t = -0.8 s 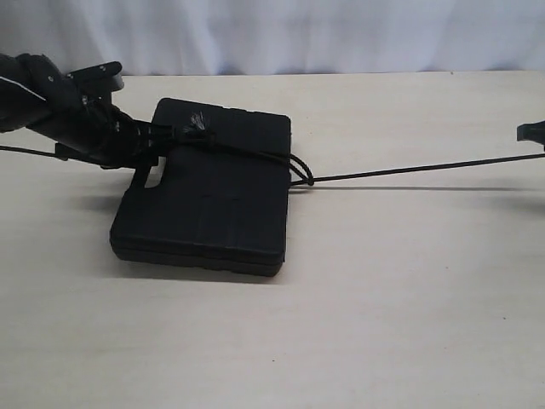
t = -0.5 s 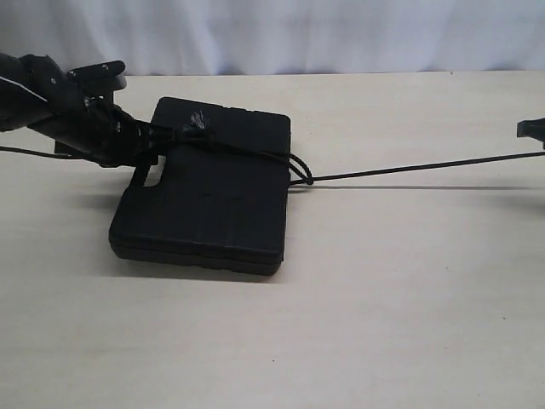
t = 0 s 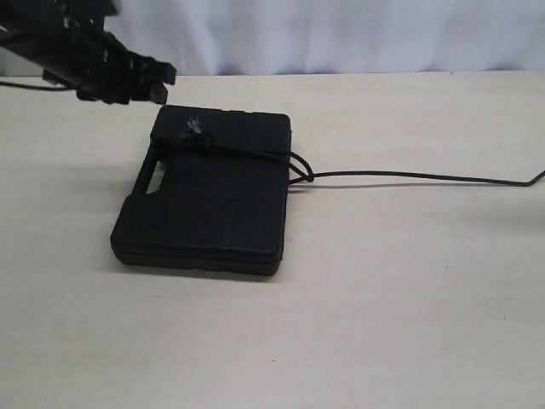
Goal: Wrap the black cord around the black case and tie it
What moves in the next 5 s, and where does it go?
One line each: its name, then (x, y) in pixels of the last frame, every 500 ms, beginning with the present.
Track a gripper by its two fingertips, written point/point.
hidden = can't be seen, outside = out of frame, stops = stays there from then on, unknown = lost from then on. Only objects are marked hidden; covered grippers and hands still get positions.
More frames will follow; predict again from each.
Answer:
left gripper: (175, 75)/(164, 97) (109, 121)/(83, 157) outside outside outside outside outside outside outside outside outside

